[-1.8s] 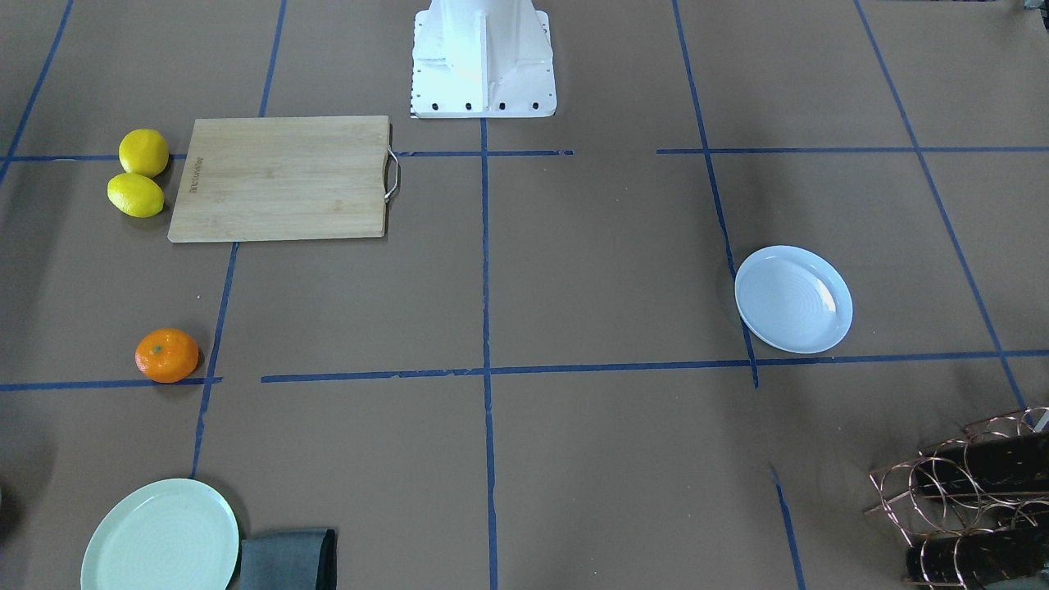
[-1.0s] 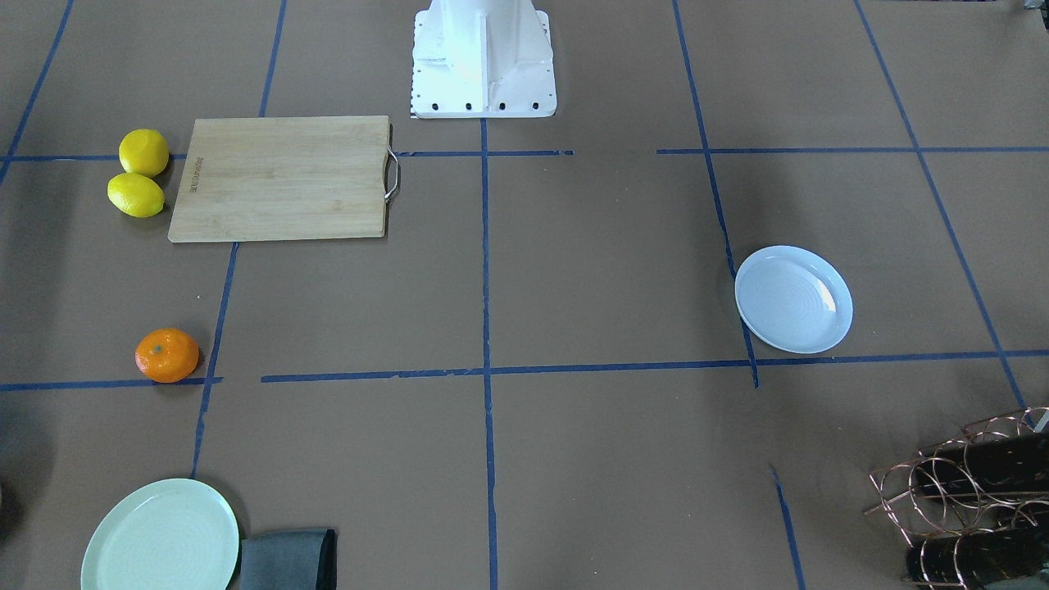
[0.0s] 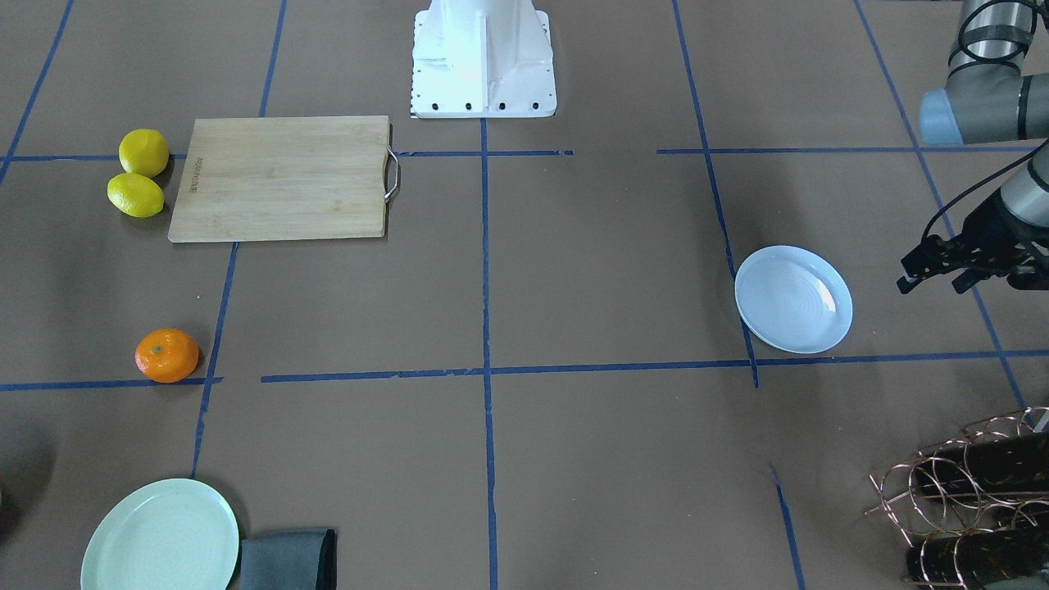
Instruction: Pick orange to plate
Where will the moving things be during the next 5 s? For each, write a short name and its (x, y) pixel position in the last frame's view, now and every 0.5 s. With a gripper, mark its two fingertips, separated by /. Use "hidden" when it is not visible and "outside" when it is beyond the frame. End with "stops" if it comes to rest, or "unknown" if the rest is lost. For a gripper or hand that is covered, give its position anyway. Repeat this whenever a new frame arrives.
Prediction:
light blue plate: (793, 298) (793, 298) (793, 298) (785, 300) (774, 303) (716, 317) (605, 341) (526, 347) (482, 334) stops
robot's left gripper: (947, 290)/(895, 292) (895, 301)/(853, 305) (874, 302)/(835, 305) (858, 302)/(831, 304) (834, 294)/(831, 294) (804, 317)/(802, 318) (656, 326)/(654, 327) (567, 331)/(566, 331) (557, 318)/(543, 321) (651, 342)/(599, 342) (768, 354)/(706, 350)
robot's right gripper: outside outside outside outside outside (6, 302)/outside (23, 305)/outside (34, 305)/outside (41, 303)/outside (105, 317)/(34, 323) (180, 341)/(112, 348)

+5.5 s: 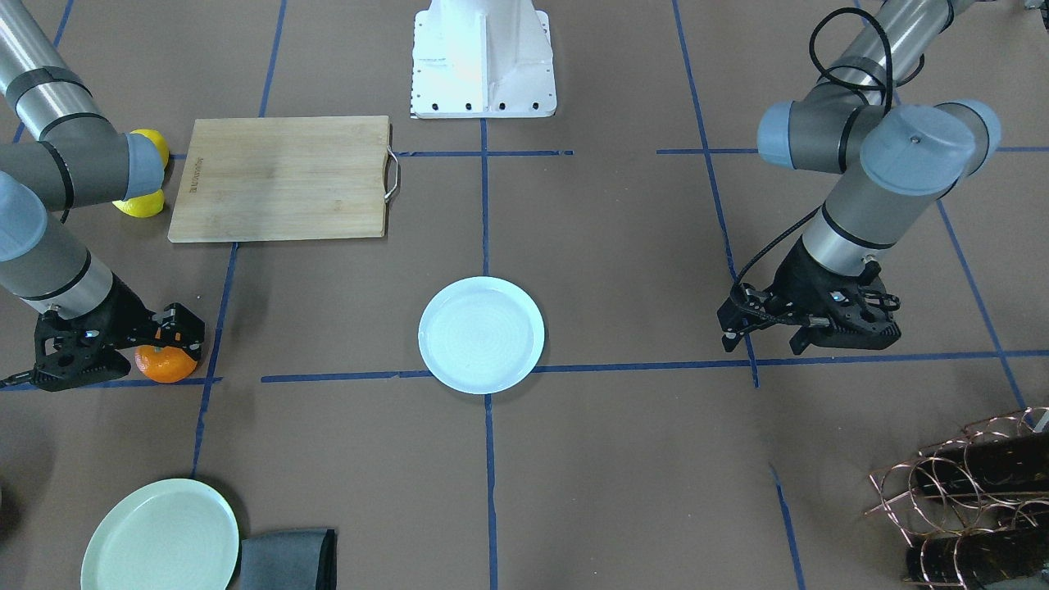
orange: (167, 354) (167, 354) (168, 353) (170, 351) (212, 354) (280, 359) (348, 364) (399, 363) (445, 361) (480, 360) (480, 364)
robot's right gripper: (199, 357)/(132, 371) (193, 362)/(127, 379) (202, 366)/(137, 383) (211, 362)/(148, 379) (204, 367)/(157, 380) (241, 380)/(192, 390) (383, 383)/(336, 384) (472, 383)/(426, 382) (501, 371)/(456, 370) (510, 366)/(448, 366) (467, 377)/(402, 374)

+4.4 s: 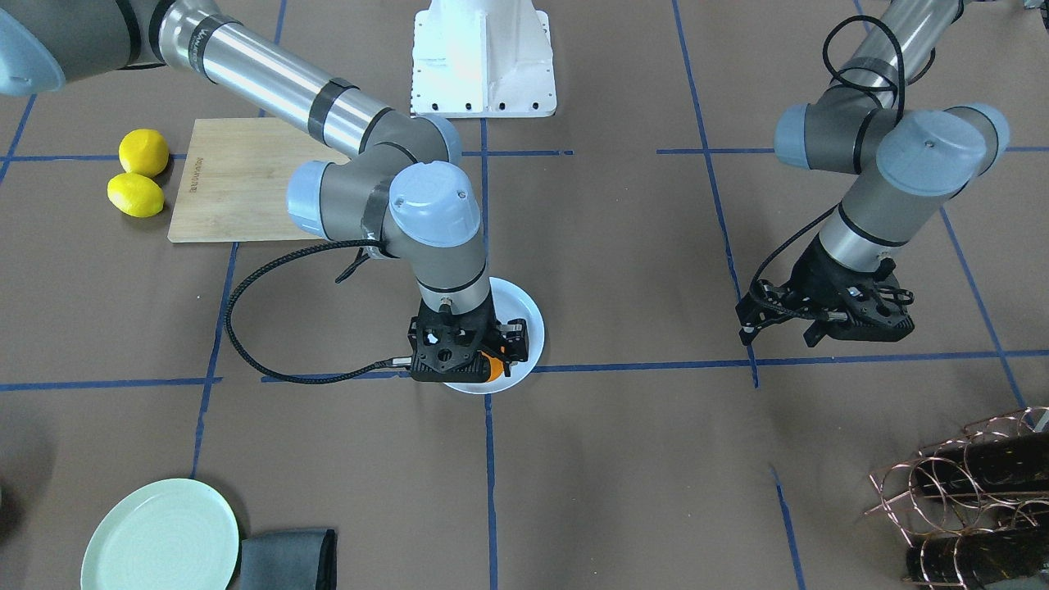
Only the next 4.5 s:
robot's left gripper: (806, 343)/(747, 341) (807, 343)/(747, 340) (825, 336)/(763, 328) (947, 321)/(880, 307) outside/(1026, 275) outside outside outside stops
robot's right gripper: (509, 367)/(449, 366) (489, 372)/(425, 370) (347, 395)/(275, 396) (116, 404)/(34, 419) outside outside outside outside outside outside

